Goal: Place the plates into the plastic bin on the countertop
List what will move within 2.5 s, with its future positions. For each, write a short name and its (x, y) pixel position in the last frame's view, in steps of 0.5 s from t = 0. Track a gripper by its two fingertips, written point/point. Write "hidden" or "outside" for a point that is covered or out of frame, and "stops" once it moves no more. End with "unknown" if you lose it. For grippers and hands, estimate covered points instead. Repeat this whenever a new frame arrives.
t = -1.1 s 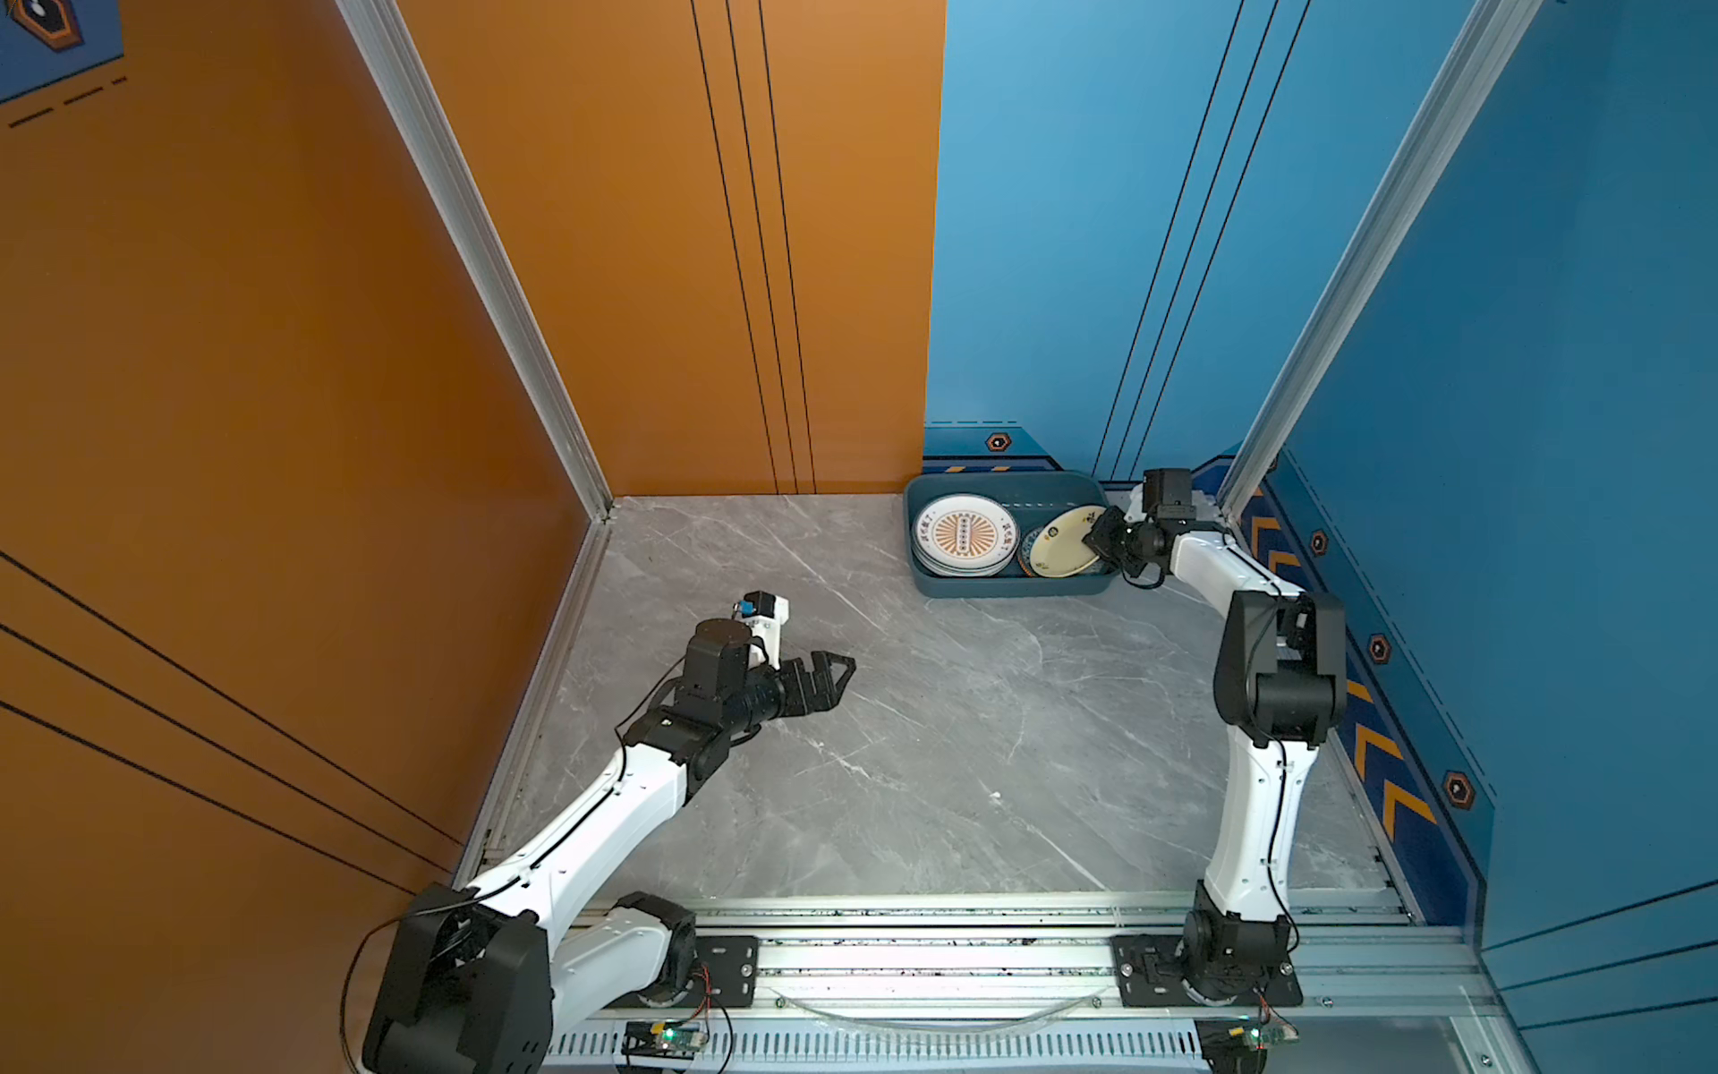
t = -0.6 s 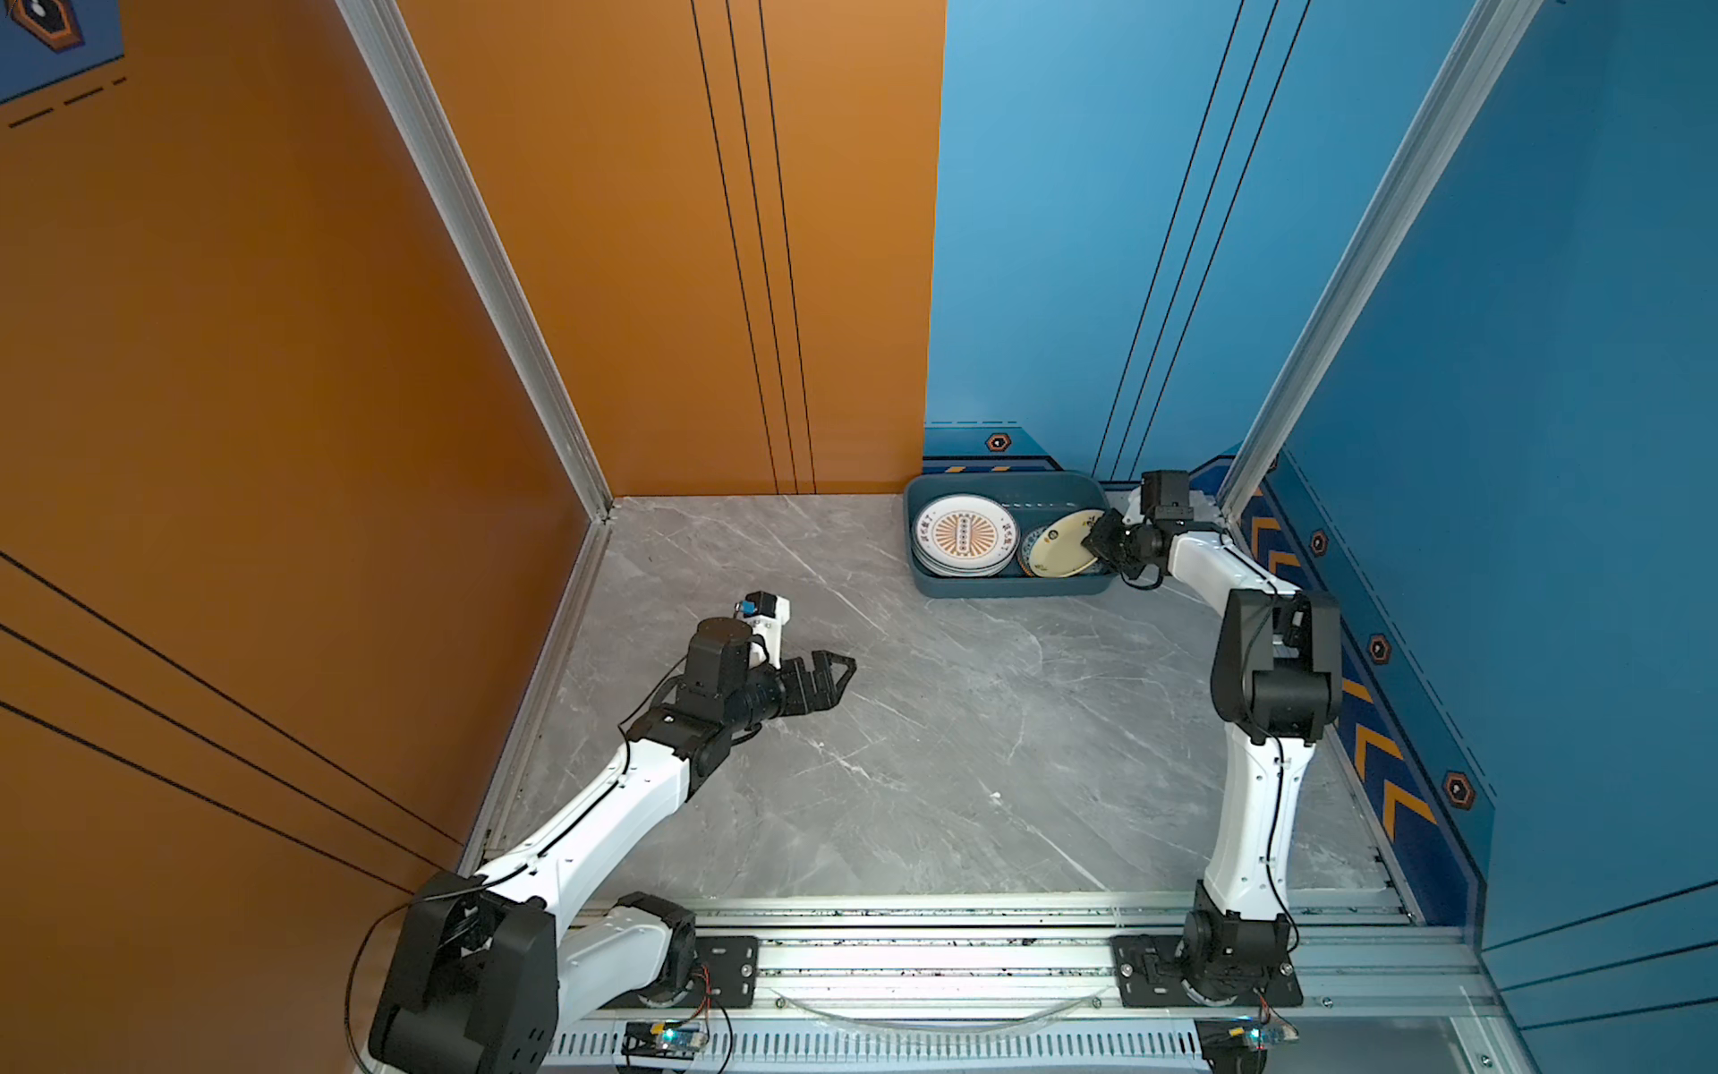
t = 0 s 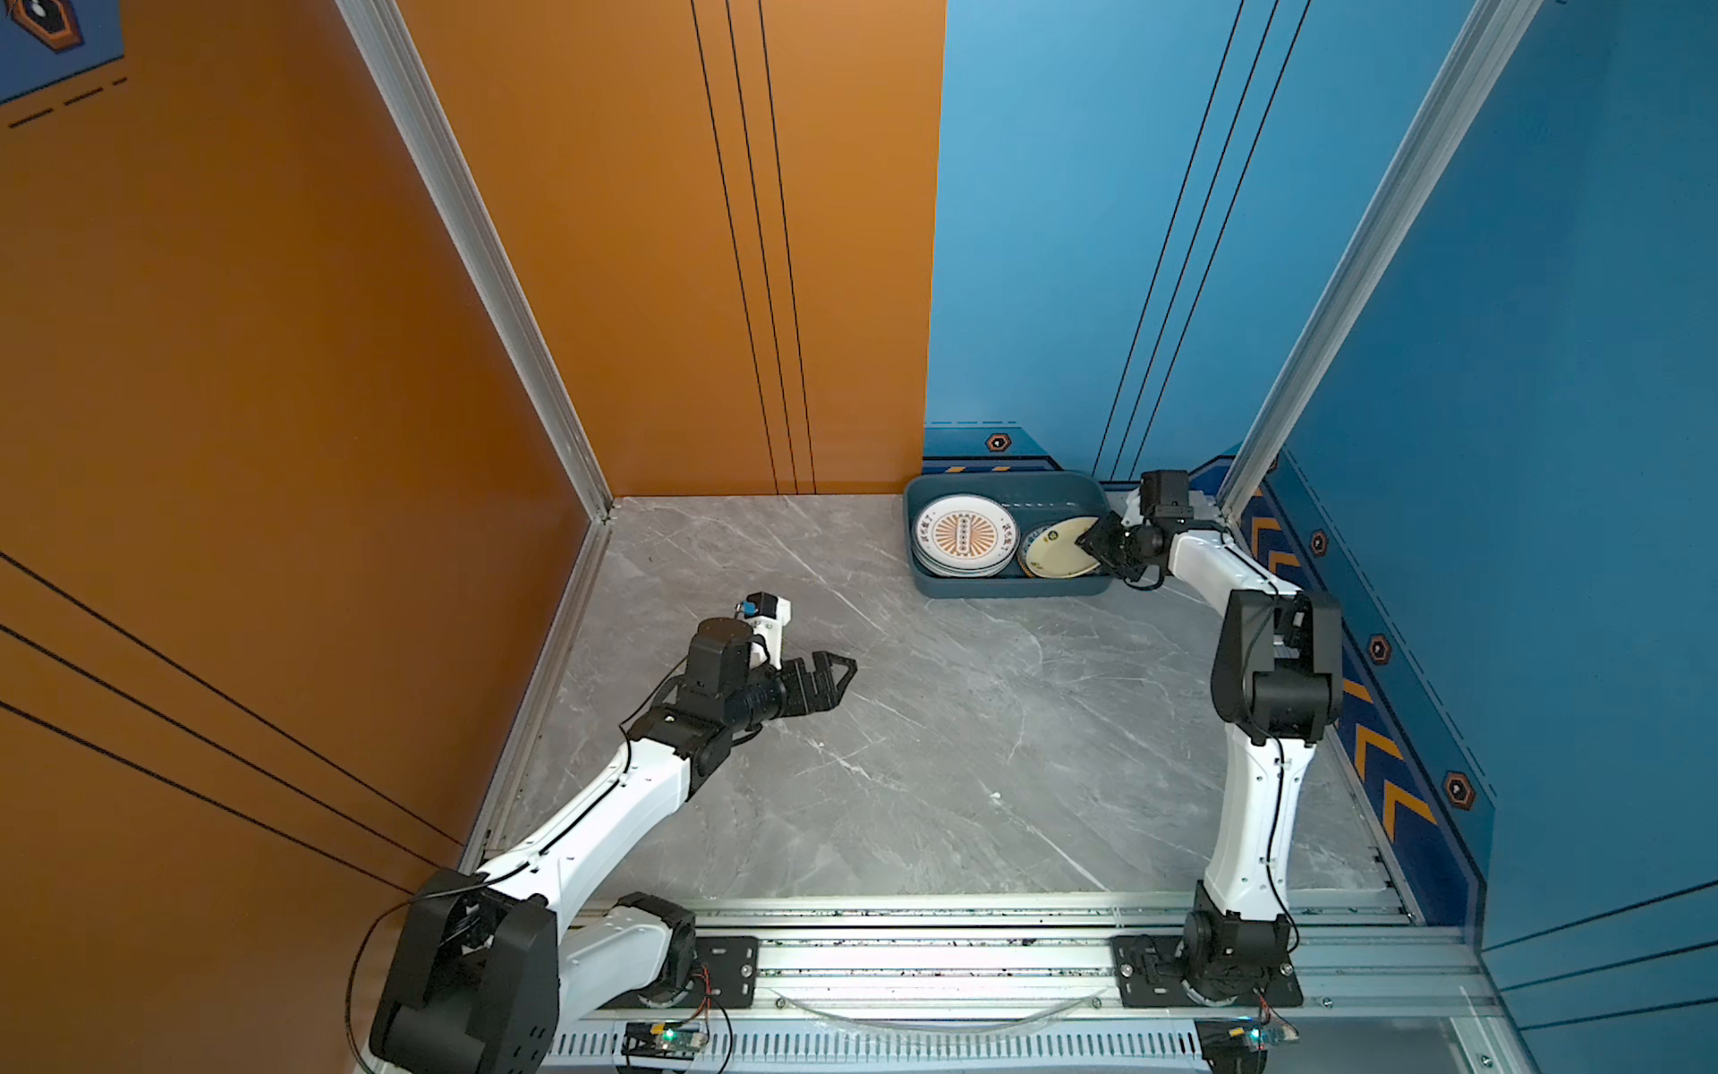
robot's left gripper: (803, 673)/(853, 666) (803, 674)/(853, 667) (801, 675)/(852, 669) (740, 664)/(801, 652) (674, 660)/(743, 652) (661, 670)/(725, 662)
robot's right gripper: (1079, 542)/(1096, 556) (1090, 548)/(1109, 562) (1114, 548)/(1136, 562) (1148, 590)/(1187, 608) (1155, 675)/(1204, 688) (1138, 640)/(1205, 656)

